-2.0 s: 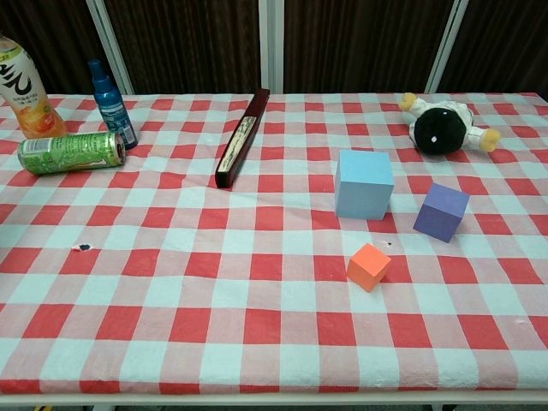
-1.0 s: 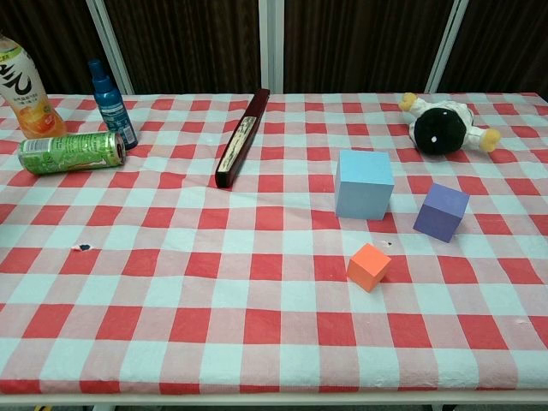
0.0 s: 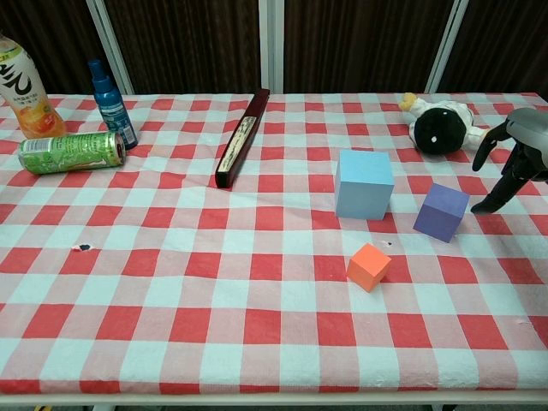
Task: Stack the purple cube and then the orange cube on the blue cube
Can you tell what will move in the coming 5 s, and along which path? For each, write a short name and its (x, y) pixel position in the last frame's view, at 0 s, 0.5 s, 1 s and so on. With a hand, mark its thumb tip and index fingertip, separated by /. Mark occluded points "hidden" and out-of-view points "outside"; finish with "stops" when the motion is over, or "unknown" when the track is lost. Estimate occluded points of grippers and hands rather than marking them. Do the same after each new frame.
purple cube: (442, 212) (442, 212) (441, 212) (444, 214) (459, 195) (483, 133) (424, 118) (381, 139) (374, 146) (375, 148) (375, 151)
right robot hand: (473, 210)/(475, 169) (451, 217)/(456, 177) (443, 220)/(447, 183) (437, 224)/(443, 189) (453, 207)/(455, 169) (480, 148)/(473, 104) (424, 130)/(412, 92) (381, 150)/(368, 113) (374, 158)/(362, 120) (375, 160)/(363, 123) (374, 163)/(363, 125)

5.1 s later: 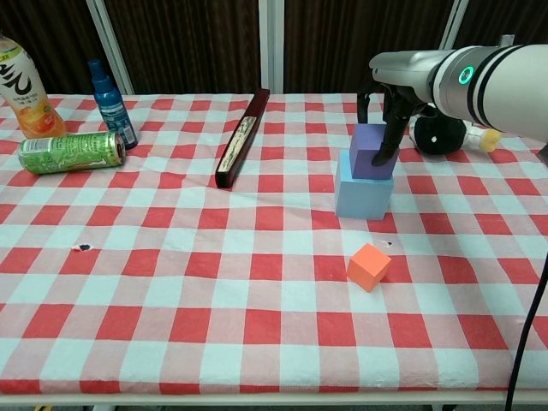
orange cube: (368, 267) (368, 267) (368, 267) (368, 267) (368, 267) (368, 267) (368, 267) (373, 270) (366, 248) (353, 142) (374, 92)
right robot hand: (374, 164)/(363, 125) (375, 152)/(361, 112) (391, 145)/(362, 98) (405, 194)/(359, 152) (406, 243)/(355, 210) (401, 271)/(353, 241) (398, 276)/(357, 250) (391, 278)/(363, 255) (383, 258)/(359, 232) (371, 156)/(346, 121) (386, 105)/(370, 68)

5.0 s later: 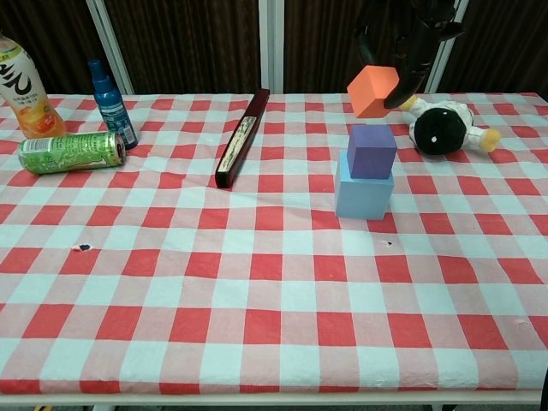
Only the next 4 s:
orange cube: (374, 92) (386, 95) (380, 102) (387, 109) (388, 116) (383, 121) (379, 124) stops
right robot hand: (386, 105)/(370, 68) (393, 105)/(384, 72) (383, 110)/(381, 78) (391, 116)/(387, 85) (392, 124)/(387, 93) (387, 129)/(381, 99) (384, 130)/(376, 101) (384, 128)/(372, 102) (435, 60)/(408, 26)

